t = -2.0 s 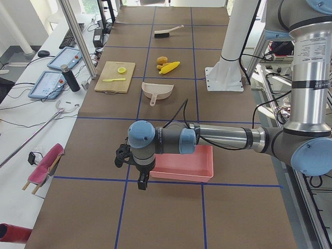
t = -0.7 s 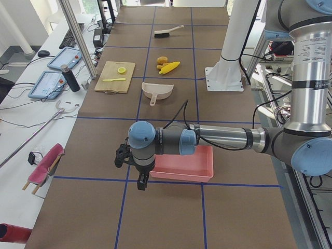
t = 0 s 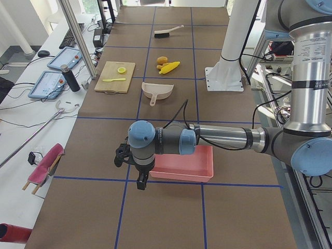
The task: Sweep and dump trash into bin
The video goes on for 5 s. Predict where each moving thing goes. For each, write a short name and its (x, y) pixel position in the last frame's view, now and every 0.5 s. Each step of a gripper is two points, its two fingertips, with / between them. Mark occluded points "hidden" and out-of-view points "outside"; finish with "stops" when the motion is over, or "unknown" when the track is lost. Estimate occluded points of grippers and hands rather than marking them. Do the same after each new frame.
robot's left gripper: (144, 185)/(149, 166) (144, 185)/(149, 166) (144, 185)/(149, 166) (144, 185)/(149, 166) (144, 184)/(149, 165) (139, 166)/(146, 148) (136, 141)/(144, 127) (132, 122)/(143, 111) (136, 101)/(149, 94) (139, 97)/(153, 92) (150, 93)/(164, 90)
robot's right gripper: (171, 7)/(170, 4) (171, 8)/(170, 5) (172, 12)/(171, 9) (174, 22)/(172, 18) (176, 30)/(175, 26) (179, 34)/(177, 29) (179, 34)/(178, 32) (178, 34)/(178, 33) (178, 33)/(177, 32) (176, 34)/(176, 33) (175, 39)/(174, 38)

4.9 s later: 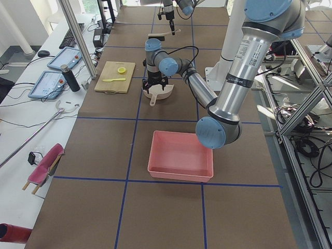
beige hand brush with black bristles: (161, 36) (160, 35) (160, 35) (160, 36) (163, 40) (165, 44) (169, 48) (173, 52) stops
beige dustpan: (157, 92) (157, 92) (157, 92) (157, 92) (157, 92) (157, 92) (157, 90) (157, 88) (159, 84) (161, 80) (162, 79)
robot's left gripper: (149, 93)/(162, 90) (152, 94)/(166, 93) (149, 97)/(163, 97) (147, 100)/(160, 100) (148, 102)/(161, 101) (149, 103)/(161, 102) (155, 103)/(157, 103) (155, 100)/(155, 100) (154, 94)/(154, 94) (157, 91)/(158, 91) (159, 90)/(159, 90)
robot's right gripper: (175, 38)/(175, 37) (175, 40)/(175, 39) (175, 39)/(175, 38) (176, 35)/(176, 35) (178, 38)/(178, 38) (180, 44)/(180, 44) (183, 49)/(183, 49) (188, 51)/(188, 52) stops

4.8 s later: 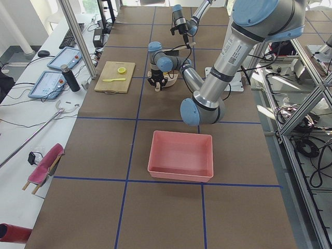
beige hand brush with black bristles: (175, 51) (175, 53) (175, 56) (175, 60) (175, 66) (174, 64) (172, 60) (168, 57) (163, 56) (161, 56) (161, 59)
yellow corn cob: (170, 67) (169, 69) (169, 70) (169, 72) (169, 74) stops
robot's right gripper: (190, 50)/(190, 51) (189, 51)/(189, 52) (189, 55)/(189, 56) (190, 61)/(190, 62) (190, 67)/(190, 68) (189, 68)/(189, 69) (187, 61)/(187, 62) (183, 52)/(184, 53) (178, 52)/(178, 53) (173, 53)/(173, 54) (175, 56)/(175, 57)

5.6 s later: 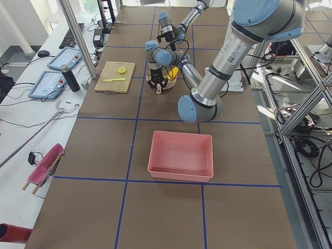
beige hand brush with black bristles: (161, 61) (162, 65) (162, 63) (162, 58) (162, 53) (167, 52) (173, 54) (180, 55) (180, 59) (180, 63) (179, 66)
robot's right gripper: (178, 59)/(177, 59) (180, 62)/(179, 63) (181, 69)/(181, 69) (179, 65)/(179, 66) (175, 52)/(176, 52) (179, 49)/(180, 49) (185, 56)/(187, 57) (193, 56)/(195, 56) (203, 59)/(205, 59) (197, 64)/(198, 63) (191, 68)/(193, 67)

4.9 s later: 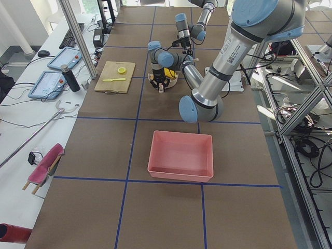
beige hand brush with black bristles: (179, 66) (179, 68) (178, 70) (174, 65) (167, 56) (159, 47) (150, 38) (142, 30) (138, 26) (140, 23) (143, 20)
beige dustpan: (163, 80) (162, 79) (161, 79) (160, 78) (158, 76) (153, 76) (145, 76) (137, 77) (139, 87) (142, 93) (147, 99)
yellow corn cob: (168, 72) (166, 72) (163, 72) (160, 71) (158, 68) (152, 67) (144, 67) (136, 67) (136, 77) (139, 85) (142, 92)
brown potato: (153, 76) (152, 76) (152, 75) (151, 74) (149, 72) (144, 72) (137, 73) (130, 74) (132, 86) (135, 95) (139, 103)
tan ginger root: hidden hidden hidden hidden hidden hidden hidden (140, 76) (144, 85) (148, 93) (152, 100)
robot's left gripper: (162, 92)/(162, 92) (162, 91)/(162, 91) (161, 91)/(161, 91) (160, 90)/(160, 90) (159, 88)/(159, 88) (159, 84)/(159, 84) (154, 83)/(155, 83) (152, 89)/(152, 89) (158, 100)/(158, 100) (168, 103)/(168, 102) (174, 109)/(174, 109)
robot's right gripper: (192, 66)/(193, 66) (192, 71)/(193, 70) (194, 72)/(195, 72) (192, 69)/(193, 68) (184, 59)/(186, 58) (171, 45)/(172, 45) (159, 37)/(159, 37) (157, 35)/(157, 36) (154, 32)/(154, 32) (153, 30)/(152, 29) (157, 24)/(156, 23)

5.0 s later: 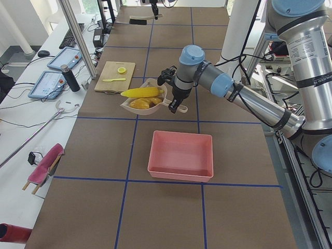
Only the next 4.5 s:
beige hand brush with black bristles: (143, 20) (156, 19) (161, 22) (165, 25) (166, 29) (166, 32) (166, 35) stops
beige dustpan: (147, 99) (153, 109) (162, 115) (171, 122) (178, 130) (183, 139) (189, 148) (196, 156) (200, 164) (202, 166)
yellow corn cob: (143, 92) (148, 101) (157, 108) (166, 114) (173, 122) (179, 131) (185, 140) (191, 148) (196, 153) (200, 150)
brown potato: (140, 104) (145, 114) (154, 121) (162, 128) (168, 137) (173, 146) (179, 155) (185, 162) (189, 167) (188, 167)
tan ginger root: (152, 101) (158, 110) (167, 117) (176, 124) (182, 133) (187, 143) (193, 151) (200, 158) (203, 162) (198, 159)
robot's left gripper: (175, 110)/(175, 110) (182, 120)/(182, 120) (192, 129)/(192, 129) (201, 138)/(201, 137) (207, 151)/(207, 151) (212, 162)/(212, 162) (216, 169)/(217, 169) (224, 175)/(224, 174) (228, 178)/(229, 178) (230, 178)/(230, 177)
robot's right gripper: (158, 23)/(157, 22) (170, 20)/(170, 19) (179, 21)/(179, 19) (180, 25)/(180, 24) (181, 32)/(181, 30) (180, 34)/(180, 33) (179, 36)/(179, 34) (178, 37)/(178, 33) (176, 35)/(176, 31) (168, 25)/(168, 20)

